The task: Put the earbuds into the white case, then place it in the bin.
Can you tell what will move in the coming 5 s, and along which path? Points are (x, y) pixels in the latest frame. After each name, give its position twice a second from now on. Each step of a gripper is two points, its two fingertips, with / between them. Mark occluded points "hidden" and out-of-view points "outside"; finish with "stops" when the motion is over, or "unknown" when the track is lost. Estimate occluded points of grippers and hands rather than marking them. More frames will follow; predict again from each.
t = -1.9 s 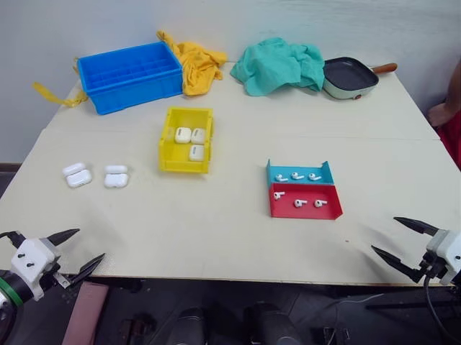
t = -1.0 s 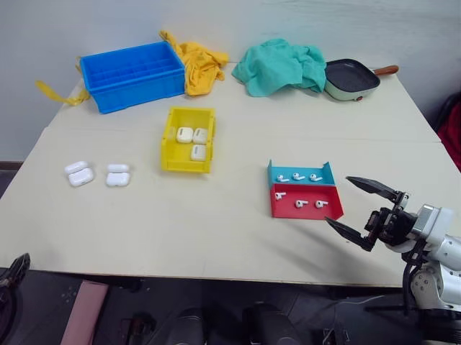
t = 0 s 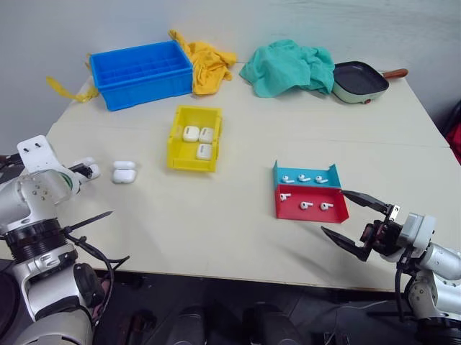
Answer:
white earbud case: (86, 170) (86, 170) (86, 170) (79, 166) (177, 147) (245, 190) (256, 216) (256, 218) (256, 216) stops
left gripper: (75, 172)/(97, 170) (76, 174)/(100, 170) (76, 175)/(102, 170) (72, 170)/(95, 167) (169, 145)/(191, 162) (238, 180)/(256, 209) (250, 201)/(267, 237) (250, 203)/(266, 239) (250, 201)/(266, 237) stops
right gripper: (341, 191)/(321, 227) (343, 196)/(323, 230) (346, 200)/(325, 234) (350, 207)/(328, 240) (378, 206)/(356, 239) (387, 224)/(365, 256) (336, 201)/(327, 234) (322, 194)/(318, 222) (321, 195)/(319, 216) (320, 196)/(320, 209) (321, 198)/(321, 209)

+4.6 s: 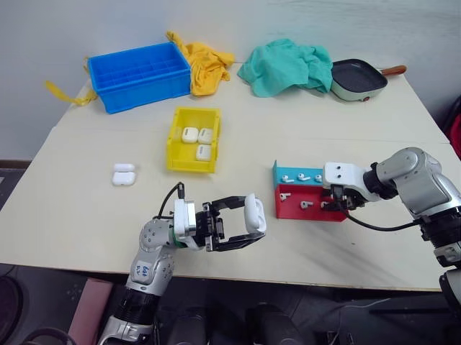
white earbud case: (255, 214) (254, 214) (253, 213) (256, 211) (268, 202) (280, 193) (281, 188) (282, 187) (282, 182) (242, 201) (247, 206)
white earbud: (326, 206) (327, 206) (328, 206) (325, 203) (308, 188) (292, 172) (290, 172) (291, 170) (287, 172) (246, 194) (250, 197)
left gripper: (250, 199)/(266, 234) (249, 199)/(265, 233) (248, 198)/(264, 233) (250, 196)/(267, 231) (262, 188)/(278, 224) (274, 180)/(290, 217) (275, 175)/(292, 212) (277, 174)/(294, 211) (274, 168)/(295, 206) (237, 188)/(251, 221) (241, 192)/(257, 224)
right gripper: (321, 196)/(321, 209) (322, 198)/(322, 209) (323, 200)/(323, 209) (320, 198)/(319, 207) (305, 180)/(302, 191) (290, 162)/(285, 176) (287, 162)/(282, 174) (290, 160)/(284, 172) (304, 152)/(295, 185) (412, 216)/(388, 241) (333, 157)/(328, 180)

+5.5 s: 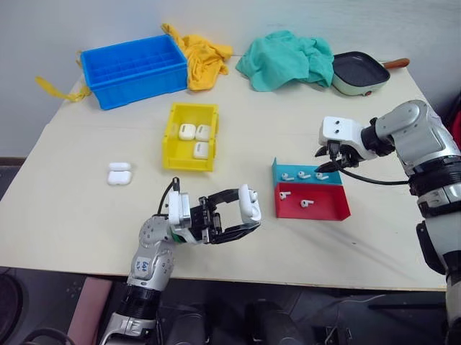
white earbud case: (249, 206) (249, 206) (249, 206) (249, 204) (252, 199) (269, 173) (274, 172) (272, 172) (268, 171) (264, 176) (266, 181)
white earbud: (253, 196) (252, 196) (252, 196) (253, 195) (255, 190) (273, 165) (277, 163) (276, 163) (272, 161) (270, 163) (272, 166)
white earbud: (321, 176) (321, 177) (319, 178) (319, 177) (323, 166) (325, 142) (290, 164) (282, 170) (275, 177) (271, 183) (272, 190)
left gripper: (243, 192)/(261, 224) (243, 193)/(260, 224) (243, 193)/(261, 224) (243, 191)/(261, 223) (246, 185)/(264, 218) (262, 162)/(282, 194) (267, 161)/(287, 193) (265, 161)/(286, 191) (261, 161)/(281, 190) (257, 164)/(276, 198) (258, 168)/(276, 206)
right gripper: (315, 156)/(315, 171) (318, 170)/(322, 181) (316, 172)/(320, 182) (317, 172)/(319, 181) (322, 160)/(321, 170) (324, 134)/(321, 143) (289, 157)/(285, 167) (282, 163)/(278, 174) (278, 163)/(279, 174) (293, 161)/(293, 168) (296, 158)/(294, 164)

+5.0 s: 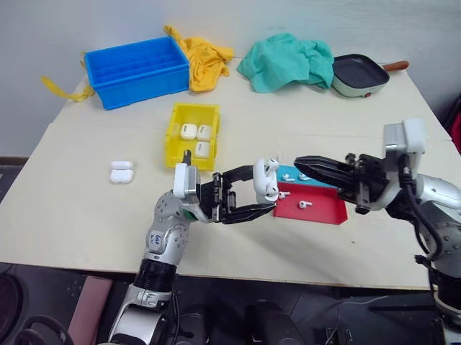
white earbud case: (266, 181) (270, 181) (272, 180) (272, 180) (272, 180) (272, 180) (272, 180) (272, 179) (257, 194) (269, 204) (258, 195)
left gripper: (258, 168)/(276, 206) (262, 168)/(280, 206) (264, 167)/(282, 204) (264, 167)/(282, 203) (264, 167)/(282, 203) (264, 167)/(282, 203) (264, 167)/(282, 203) (265, 166)/(284, 201) (254, 182)/(264, 212) (270, 190)/(275, 220) (257, 181)/(264, 208)
right gripper: (296, 158)/(294, 164) (282, 154)/(281, 159) (285, 151)/(282, 156) (285, 155)/(282, 160) (278, 166)/(277, 171) (288, 146)/(286, 151) (280, 150)/(279, 155) (272, 165)/(272, 170) (311, 162)/(309, 167) (262, 197)/(261, 201) (293, 194)/(289, 201)

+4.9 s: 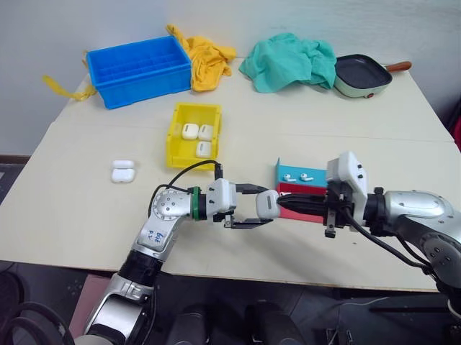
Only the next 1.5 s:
white earbud case: (268, 205) (218, 153) (197, 128) (190, 132)
left gripper: (269, 190)/(273, 219) (208, 146)/(228, 163) (187, 123)/(208, 136) (181, 116)/(205, 129)
right gripper: (277, 198)/(277, 202) (356, 178)/(339, 196) (364, 183)/(338, 213) (362, 188)/(333, 222)

